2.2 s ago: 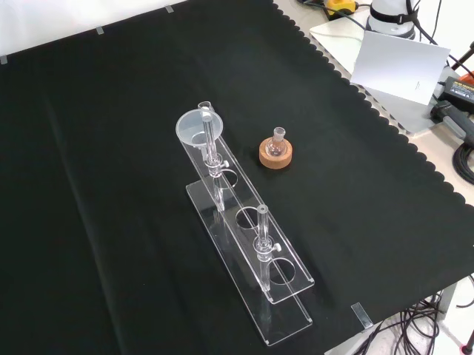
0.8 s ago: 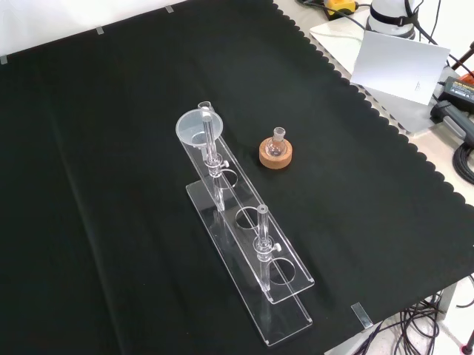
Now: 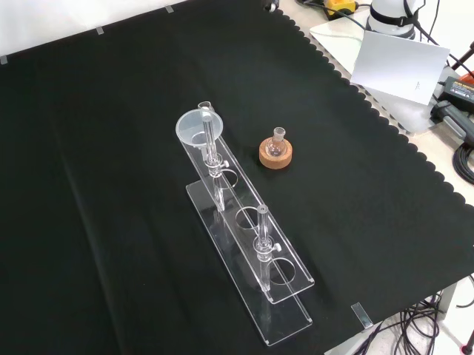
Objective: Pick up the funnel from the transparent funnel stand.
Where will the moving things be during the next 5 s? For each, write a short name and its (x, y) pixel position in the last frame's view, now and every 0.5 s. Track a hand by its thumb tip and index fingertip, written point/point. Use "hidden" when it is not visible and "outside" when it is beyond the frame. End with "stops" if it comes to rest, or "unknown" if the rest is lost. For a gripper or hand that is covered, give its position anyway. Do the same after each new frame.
five-fingered robot hand: (269, 10)/(176, 0) (258, 29)/(165, 16) (254, 47)/(164, 41) (255, 60)/(173, 64) (249, 69)/(171, 77) (245, 81)/(168, 94) (241, 89)/(167, 105) (249, 100)/(165, 115) (253, 108)/(166, 125) (253, 116)/(167, 133) (249, 124)/(165, 140)

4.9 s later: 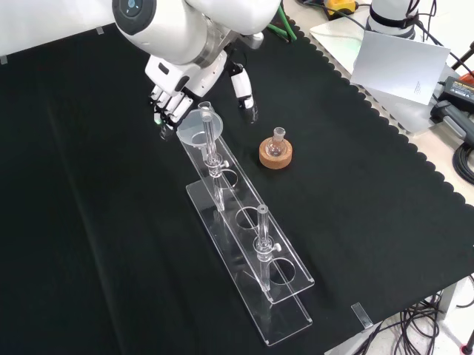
five-fingered robot hand: (250, 123)/(166, 139) (246, 127)/(164, 143) (243, 129)/(162, 145) (240, 131)/(160, 147) (235, 132)/(159, 146) (233, 134)/(158, 147) (233, 135)/(158, 147) (233, 135)/(161, 147) (233, 134)/(163, 146) (233, 136)/(168, 147) (235, 146)/(170, 155)

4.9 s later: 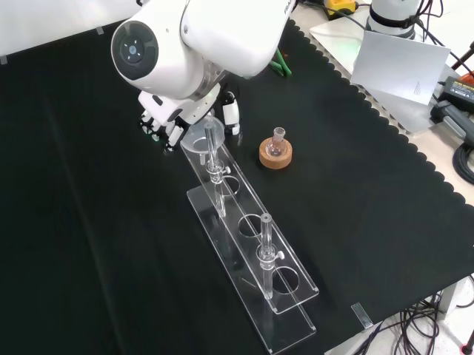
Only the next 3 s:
translucent plastic funnel: (202, 137) (204, 137) (202, 130) (199, 118) (197, 105) (195, 92) (195, 84)
five-fingered robot hand: (235, 146)/(169, 155) (237, 147)/(173, 156) (235, 141)/(172, 149) (232, 131)/(167, 137) (230, 118)/(164, 123) (230, 107)/(162, 109) (230, 98)/(161, 98)

